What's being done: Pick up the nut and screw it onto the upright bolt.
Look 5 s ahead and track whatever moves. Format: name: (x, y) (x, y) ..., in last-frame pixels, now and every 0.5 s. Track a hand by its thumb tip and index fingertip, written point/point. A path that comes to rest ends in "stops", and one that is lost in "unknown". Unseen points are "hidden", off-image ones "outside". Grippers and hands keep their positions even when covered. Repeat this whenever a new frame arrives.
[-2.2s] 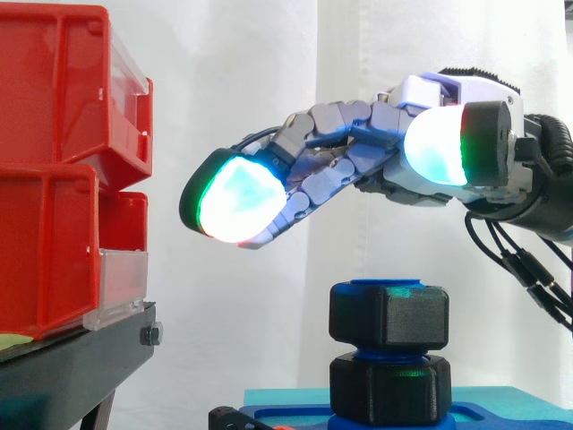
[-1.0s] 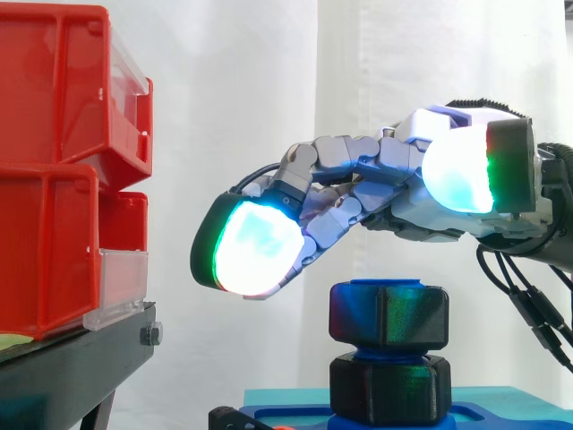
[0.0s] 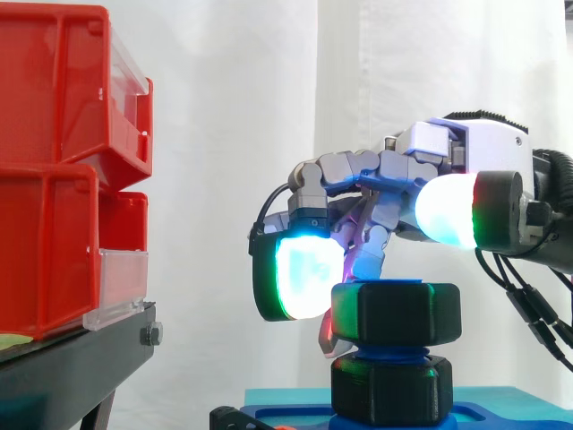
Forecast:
black hex nut: (396, 314) (395, 312) (392, 315) (391, 320) (391, 321) (392, 320) (392, 319) (393, 318) (398, 321) (392, 321) (391, 324)
five-fingered robot hand: (419, 208)/(305, 314) (418, 218)/(328, 324) (419, 197)/(340, 308) (417, 158)/(345, 274) (428, 151)/(331, 269) (436, 175)/(318, 287) (442, 204)/(307, 308) (448, 233)/(296, 330) (448, 236)/(317, 327) (449, 235)/(337, 331) (449, 224)/(361, 329)

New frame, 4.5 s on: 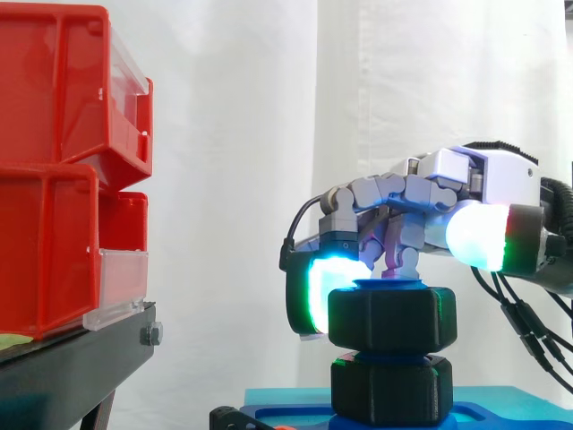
five-fingered robot hand: (449, 235)/(337, 331) (449, 224)/(361, 329) (440, 173)/(351, 279) (442, 152)/(301, 254) (447, 168)/(271, 261) (451, 190)/(271, 278) (454, 209)/(285, 299) (455, 221)/(302, 313) (453, 218)/(328, 316) (450, 216)/(354, 319) (446, 172)/(365, 274)

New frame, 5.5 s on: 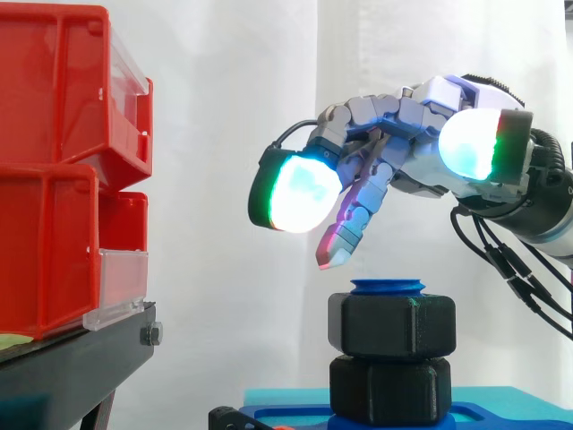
five-fingered robot hand: (443, 143)/(289, 228) (443, 163)/(283, 252) (443, 182)/(276, 276) (443, 199)/(278, 298) (447, 210)/(309, 314) (451, 220)/(340, 329) (450, 208)/(362, 319) (443, 160)/(370, 270) (439, 136)/(298, 237) (441, 160)/(264, 273) (451, 163)/(248, 279)

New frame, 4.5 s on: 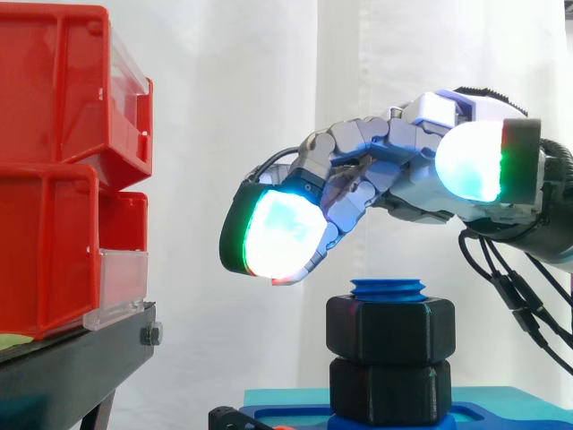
five-fingered robot hand: (441, 160)/(264, 273) (451, 163)/(248, 279) (451, 194)/(246, 315) (447, 212)/(261, 335) (443, 225)/(282, 349) (444, 234)/(307, 355) (442, 237)/(319, 359) (442, 233)/(339, 357) (442, 216)/(369, 344) (438, 166)/(374, 291) (432, 153)/(297, 264)

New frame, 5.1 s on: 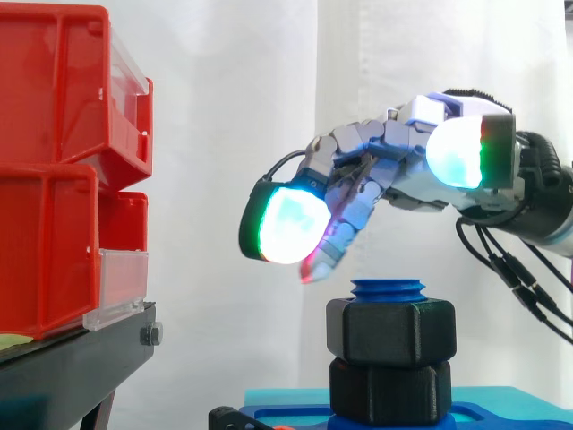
five-fingered robot hand: (431, 152)/(278, 260) (427, 177)/(226, 277) (439, 202)/(257, 325) (450, 224)/(277, 357) (452, 233)/(288, 364) (455, 239)/(297, 362) (458, 244)/(306, 361) (459, 244)/(318, 360) (459, 241)/(332, 359) (458, 238)/(346, 358) (457, 233)/(356, 343)

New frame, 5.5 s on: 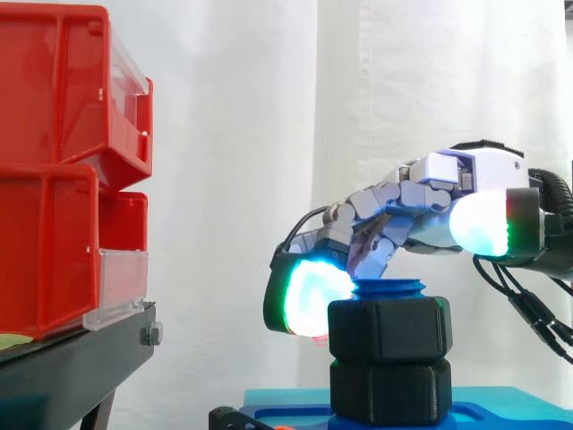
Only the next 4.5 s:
five-fingered robot hand: (454, 222)/(305, 333) (450, 192)/(281, 302) (454, 207)/(287, 321) (458, 228)/(301, 345) (455, 234)/(324, 350) (457, 246)/(343, 358) (457, 240)/(316, 347) (457, 234)/(288, 336) (458, 232)/(280, 336) (466, 250)/(290, 355)

